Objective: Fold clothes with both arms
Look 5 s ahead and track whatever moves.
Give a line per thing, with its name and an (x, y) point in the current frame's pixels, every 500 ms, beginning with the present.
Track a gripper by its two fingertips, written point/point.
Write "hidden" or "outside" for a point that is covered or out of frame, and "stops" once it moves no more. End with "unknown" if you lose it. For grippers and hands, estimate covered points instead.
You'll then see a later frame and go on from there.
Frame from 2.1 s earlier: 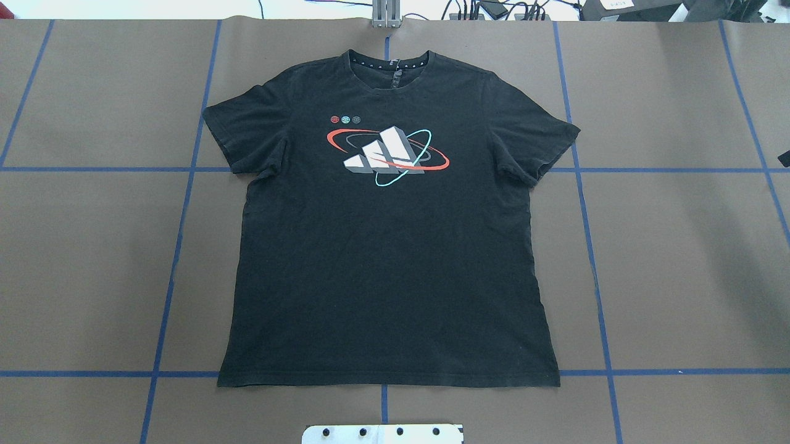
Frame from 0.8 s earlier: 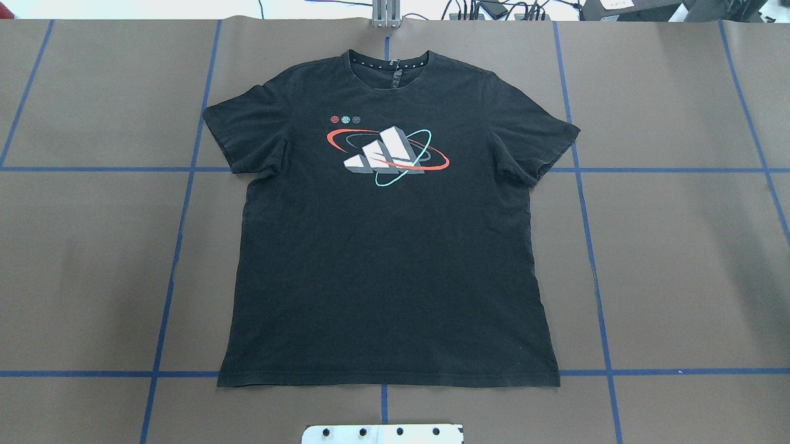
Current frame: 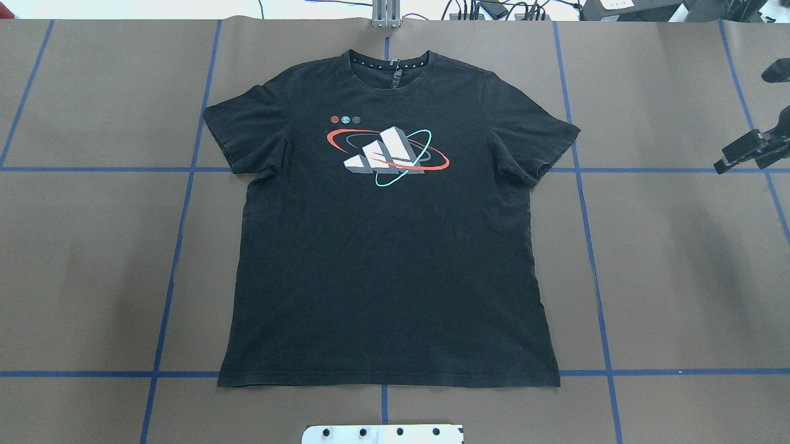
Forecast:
robot's left gripper: outside outside outside outside outside outside outside outside outside outside (59, 94)/(92, 104)
robot's right gripper: (717, 170)/(756, 166) (639, 150)/(678, 153) (575, 133)/(609, 136) (558, 133)/(588, 134) (562, 136)/(586, 137) (570, 137)/(577, 137) (554, 123)/(554, 123) (478, 116)/(479, 116) (452, 130)/(453, 130) (432, 132)/(454, 137) (425, 137)/(464, 147)

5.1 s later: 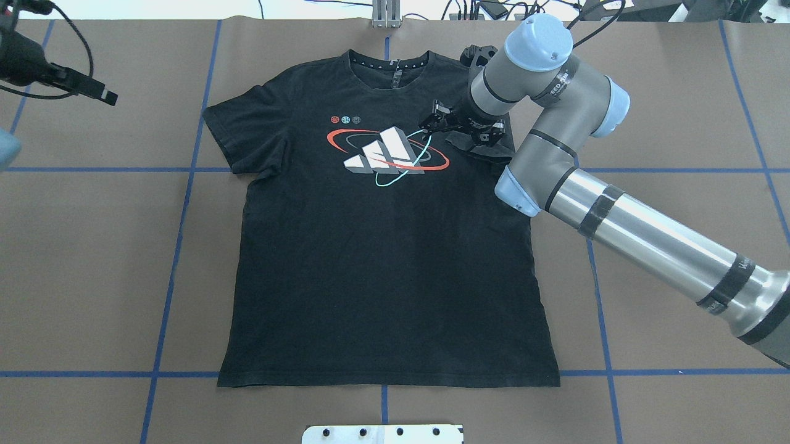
robot's left gripper: (80, 92)/(114, 102) (148, 97)/(180, 108) (175, 101)/(204, 110) (192, 108)/(214, 115) (201, 114)/(218, 119) (213, 111)/(214, 111) (252, 103)/(252, 103) (321, 99)/(321, 99) (328, 101)/(336, 100) (297, 118)/(334, 111) (283, 130)/(320, 122)
robot's right gripper: (426, 139)/(465, 149) (448, 155)/(488, 165) (455, 158)/(494, 169) (456, 160)/(495, 170) (454, 162)/(494, 172) (454, 161)/(493, 171) (481, 157)/(520, 168) (500, 156)/(538, 167) (500, 156)/(539, 168) (487, 224)/(526, 242) (518, 323)/(561, 347)

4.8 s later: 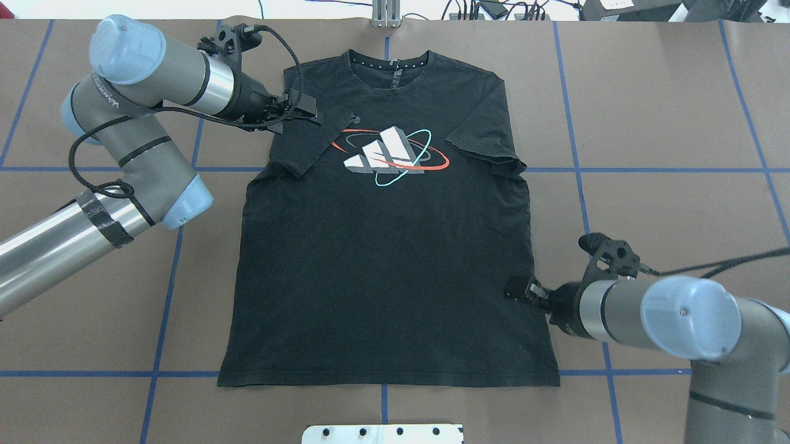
robot's left gripper: (285, 129)/(322, 121) (282, 131)/(319, 123) (282, 131)/(318, 123) (281, 131)/(318, 123) (280, 133)/(316, 125) (278, 133)/(314, 126) (278, 141)/(314, 127) (240, 243)/(276, 223) (230, 319)/(271, 298) (209, 371)/(251, 347) (212, 388)/(250, 367)
robot's right gripper: (507, 290)/(548, 313) (529, 361)/(571, 384) (532, 369)/(571, 390) (535, 370)/(574, 390) (536, 371)/(573, 389) (547, 376)/(555, 381) (558, 376)/(559, 376) stops

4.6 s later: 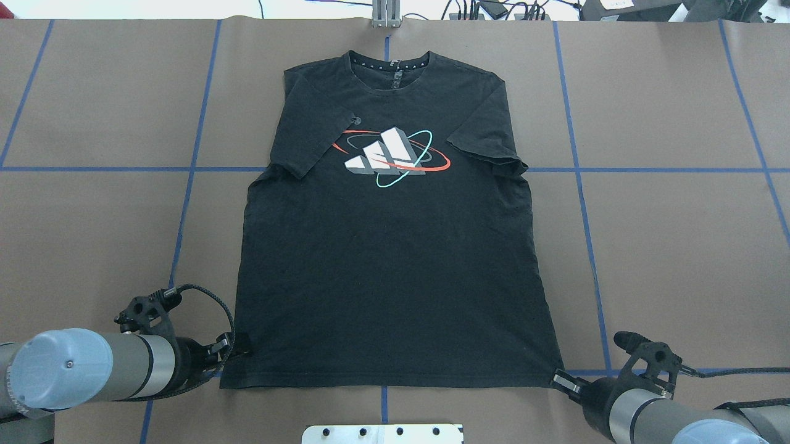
black printed t-shirt: (391, 226) (391, 226) (391, 226) (392, 226) (393, 231) (394, 239) (395, 217) (389, 174) (389, 163) stops
robot's left gripper: (209, 375)/(251, 351) (213, 388)/(249, 367) (219, 386)/(244, 372) (230, 381)/(235, 378) (229, 385)/(230, 384) (227, 372)/(229, 371) (252, 263)/(254, 262) (236, 175)/(237, 174) (225, 129)/(227, 128) (241, 117)/(242, 116) (244, 114)/(245, 114)
robot's right gripper: (559, 381)/(561, 382) (560, 381)/(561, 382) (560, 382)/(561, 382) (560, 382)/(561, 382) (560, 386)/(561, 386) (573, 386)/(574, 387) (558, 292)/(559, 293) (538, 174)/(540, 174) (549, 124)/(551, 125) (535, 112)/(537, 113) (522, 115)/(524, 116)

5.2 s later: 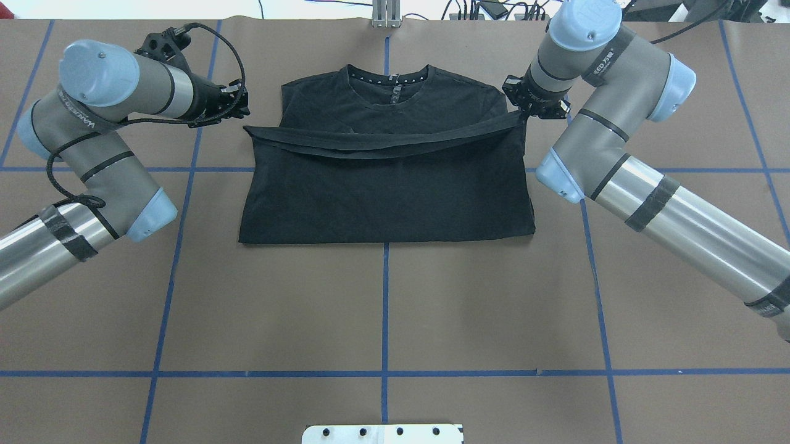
black printed t-shirt: (389, 160) (389, 160) (389, 160) (389, 160) (389, 160) (389, 160) (389, 160) (405, 179) (448, 254) (454, 277) (457, 286)
robot's left gripper: (243, 112)/(247, 110) (235, 106)/(245, 99) (235, 102)/(245, 96) (234, 101)/(245, 95) (234, 101)/(245, 95) (234, 101)/(245, 95) (234, 101)/(245, 94) (238, 97)/(250, 90) (244, 97)/(255, 90) (232, 119)/(246, 111) (241, 173)/(258, 163)
robot's right gripper: (524, 116)/(525, 116) (498, 92)/(509, 98) (491, 94)/(511, 107) (517, 162)/(542, 181) (510, 203)/(536, 223) (511, 220)/(534, 237) (524, 230)/(525, 230) (539, 265)/(540, 266) (538, 401)/(540, 402) outside (499, 394)/(547, 431)

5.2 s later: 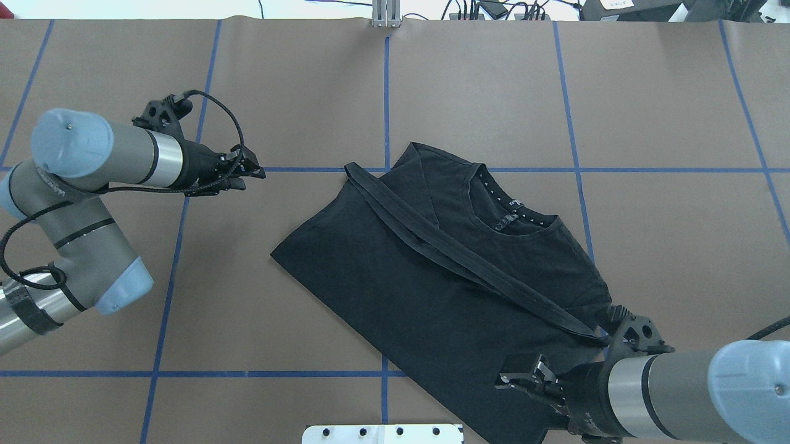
black printed t-shirt: (457, 286) (457, 286) (457, 286) (457, 286) (456, 286) (436, 279) (394, 242) (364, 188) stops
robot's left gripper: (254, 206)/(273, 196) (261, 248)/(283, 237) (266, 260)/(286, 250) (276, 257)/(279, 255) (279, 251)/(279, 251) (259, 213)/(259, 212) (256, 124)/(257, 124) (289, 46)/(289, 46) (294, 36)/(300, 34) (240, 79)/(274, 71) (193, 117)/(226, 109)
robot's right gripper: (497, 364)/(542, 402) (492, 338)/(535, 375) (492, 335)/(536, 372) (493, 333)/(536, 370) (495, 330)/(537, 367) (496, 323)/(539, 361) (497, 319)/(539, 357) (502, 306)/(543, 344) (486, 284)/(524, 322) (427, 230)/(466, 259) (369, 179)/(412, 194)

